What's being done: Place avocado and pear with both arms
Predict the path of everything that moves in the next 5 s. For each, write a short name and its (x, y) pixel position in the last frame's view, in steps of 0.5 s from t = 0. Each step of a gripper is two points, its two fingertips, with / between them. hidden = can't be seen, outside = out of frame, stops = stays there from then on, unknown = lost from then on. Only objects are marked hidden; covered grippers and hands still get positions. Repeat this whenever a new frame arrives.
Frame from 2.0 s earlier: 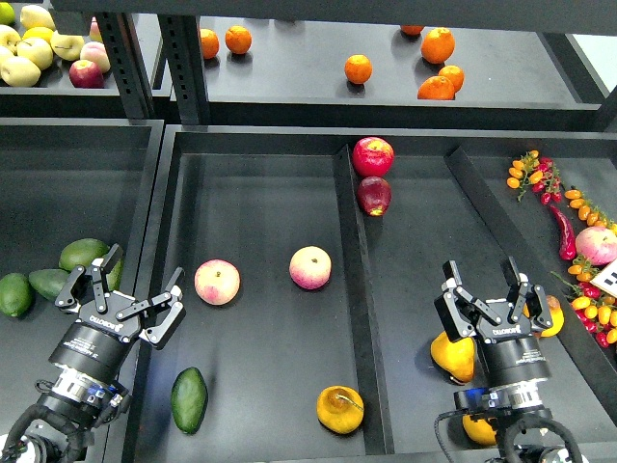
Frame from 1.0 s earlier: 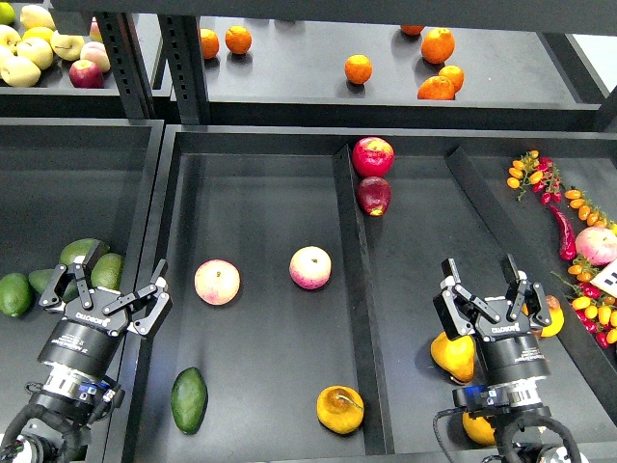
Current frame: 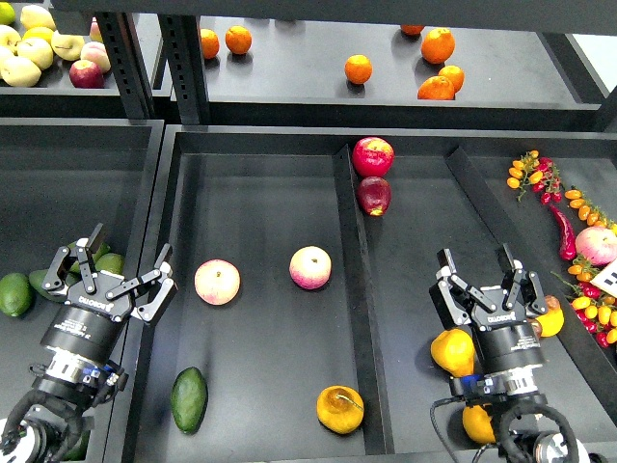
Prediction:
robot's left gripper: (117, 220)/(177, 242) (144, 140)/(198, 186) (198, 255)/(194, 314) (228, 323)/(186, 360) (212, 393)/(157, 413) (238, 383)/(185, 402) (226, 385)/(174, 409) (214, 384)/(161, 407) (209, 386)/(158, 410) (203, 396)/(153, 420) (201, 393)/(154, 415)
robot's right gripper: (495, 247)/(444, 249) (493, 232)/(442, 234) (496, 234)/(445, 236) (484, 223)/(435, 224) (496, 185)/(447, 184) stops

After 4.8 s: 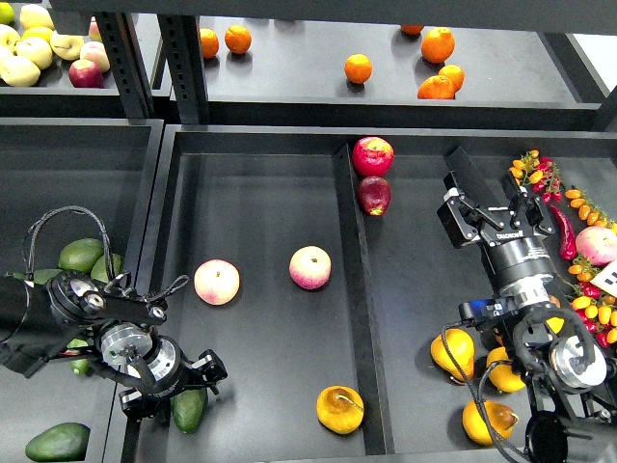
dark green avocado: (189, 399) (190, 400) (192, 400) (205, 392) (225, 365) (153, 343) (69, 333) (40, 369) (38, 387) (54, 406) (44, 418)
robot's left gripper: (202, 394)/(153, 417) (200, 393)/(159, 413) (195, 401)/(169, 413) (196, 399)/(179, 408) (234, 343)/(217, 352) (185, 312)/(167, 323) (71, 334)/(50, 346) (33, 374)/(10, 388) (43, 405)/(19, 421) (61, 409)/(30, 429) (65, 405)/(17, 435)
robot's right gripper: (499, 183)/(450, 181) (500, 183)/(451, 181) (500, 186)/(451, 185) (500, 186)/(451, 185) (498, 187)/(449, 186) (497, 159)/(447, 158) (489, 113)/(439, 112) (489, 115)/(439, 113) (490, 120)/(441, 118) (490, 130)/(441, 128) (491, 133)/(441, 131)

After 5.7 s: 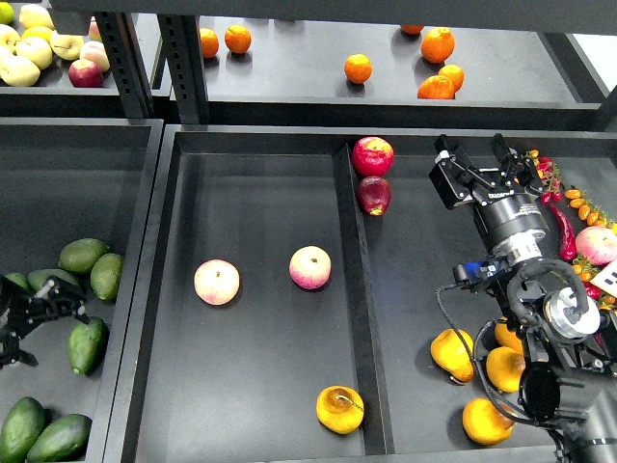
robot's left gripper: (70, 316)/(20, 354) (114, 185)/(86, 236) (117, 150)/(118, 214) (118, 171)/(157, 221) (124, 193)/(175, 224) (143, 212)/(195, 243) (137, 211)/(189, 240) stops
robot's right gripper: (488, 149)/(440, 148) (466, 190)/(419, 192) (458, 217)/(410, 225) (445, 218)/(401, 248) (439, 258)/(420, 310) (402, 316)/(399, 372) (371, 355)/(372, 411) (349, 360)/(351, 415) (341, 368)/(342, 420) (336, 380)/(337, 420) (332, 393)/(332, 407)

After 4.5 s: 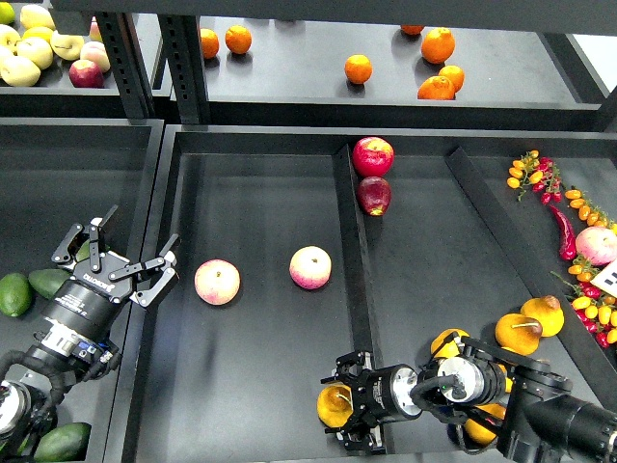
yellow pear: (339, 406) (339, 407) (341, 403) (334, 346) (413, 319) (433, 377) (439, 398) stops
robot's left gripper: (134, 213)/(186, 242) (134, 214)/(186, 242) (134, 213)/(186, 242) (136, 214)/(188, 243) (139, 216)/(190, 245) (139, 217)/(190, 246) (140, 218)/(191, 247) (141, 218)/(192, 247) (142, 219)/(193, 249) (142, 227)/(193, 257) (139, 212)/(190, 242)
robot's right gripper: (336, 380)/(337, 420) (332, 393)/(332, 407) (325, 386)/(325, 395) (319, 338)/(317, 347) (398, 303)/(395, 312) (421, 359)/(419, 368) (430, 386)/(427, 401) (438, 374)/(432, 411) (438, 312)/(420, 359) (417, 183)/(378, 214) (448, 143)/(400, 162)

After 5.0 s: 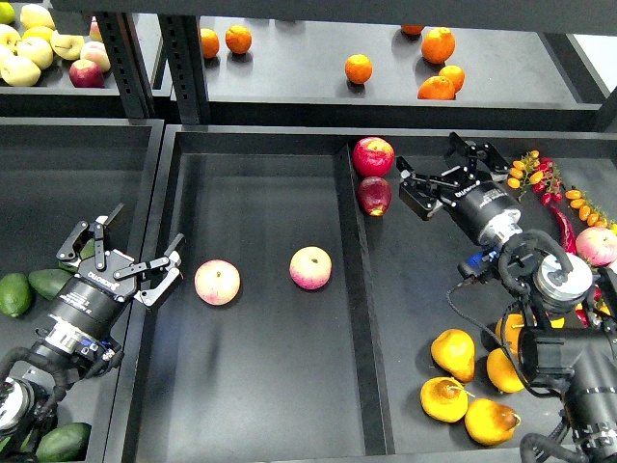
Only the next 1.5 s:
robot's left gripper: (139, 212)/(190, 242) (134, 228)/(185, 256) (129, 232)/(181, 258) (135, 190)/(190, 224)
robot's right gripper: (453, 147)/(406, 165) (471, 229)/(423, 243) (441, 284)/(393, 300) (436, 226)/(385, 238)

